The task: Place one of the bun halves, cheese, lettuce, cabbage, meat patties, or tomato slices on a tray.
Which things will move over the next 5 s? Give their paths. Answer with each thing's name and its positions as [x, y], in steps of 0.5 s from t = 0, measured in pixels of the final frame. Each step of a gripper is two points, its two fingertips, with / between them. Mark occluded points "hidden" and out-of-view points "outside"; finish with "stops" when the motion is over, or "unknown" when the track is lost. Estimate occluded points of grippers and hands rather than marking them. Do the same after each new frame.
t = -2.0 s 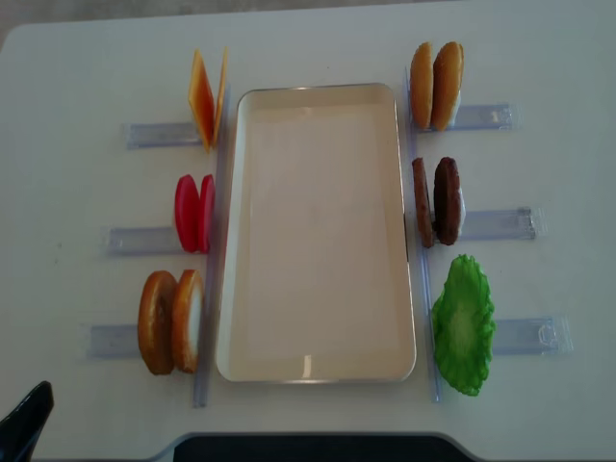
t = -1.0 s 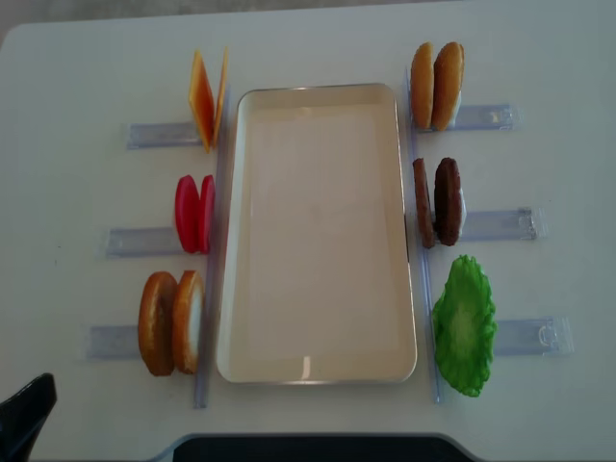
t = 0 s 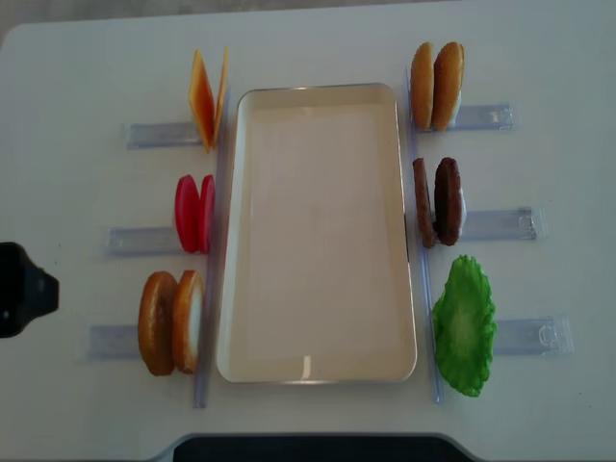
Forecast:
black robot gripper: [57, 283]/[56, 305] [93, 285]/[84, 297] [95, 252]/[87, 264] [141, 251]/[130, 261] [164, 268]/[137, 277] [188, 285]/[144, 293] [202, 295]/[151, 302] [210, 301]/[159, 306] [215, 306]/[164, 309] [215, 312]/[165, 313] [215, 318]/[165, 316]

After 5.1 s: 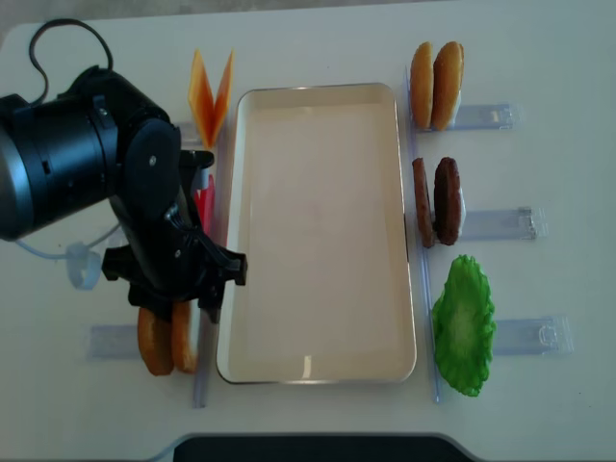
bun half with white cut face: [188, 321] [186, 325] [183, 321] [168, 282] [155, 255] [250, 200] [294, 215] [299, 238] [306, 241] [316, 262] [313, 265]
black robot gripper: [215, 319]/[166, 317] [196, 325]/[166, 320] [186, 322]/[161, 315] [165, 283]/[145, 284] [153, 255]/[136, 261] [244, 202]/[232, 212] [285, 219]/[276, 228] [290, 242]/[283, 249] [298, 243]/[291, 250] [307, 263]/[301, 268] [306, 266]/[299, 272]

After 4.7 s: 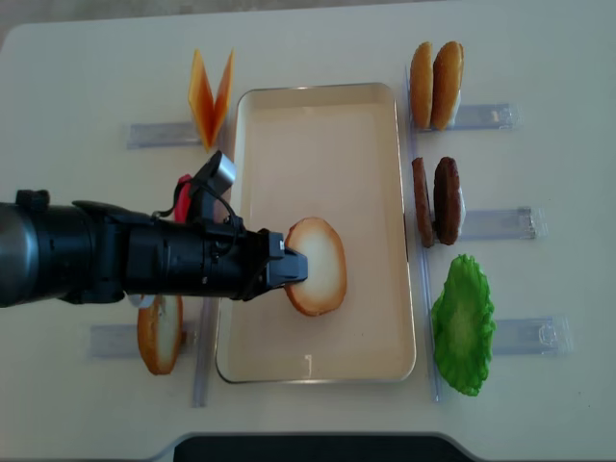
bun half with white cut face: [315, 267] [312, 264] [310, 262] [310, 266] [313, 274] [310, 276] [306, 282] [302, 289] stops
black robot gripper: [307, 268]/[300, 272] [304, 265]/[298, 271] [302, 264]/[296, 269] [302, 268]/[297, 273] [305, 275]/[300, 280] [313, 276]/[298, 285] [304, 270]/[285, 282] [284, 260]/[268, 272] [232, 246]/[208, 257] [162, 230]/[124, 238] [91, 213]/[39, 220]

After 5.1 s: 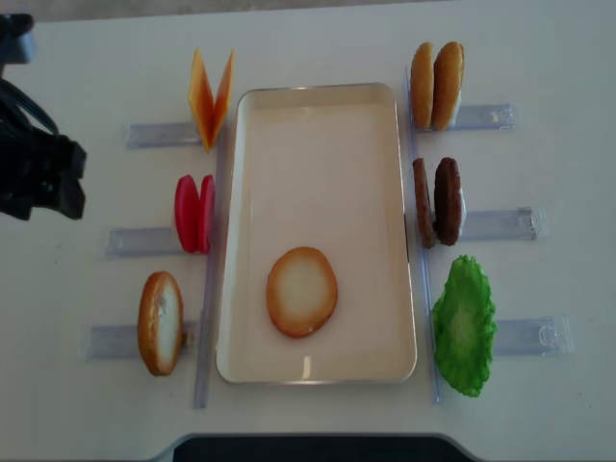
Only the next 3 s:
black robot gripper: [80, 211]/[26, 217] [38, 215]/[0, 219] [5, 216]/[0, 226] outside [5, 390]/[0, 460] [11, 376]/[11, 453] [16, 366]/[18, 444]

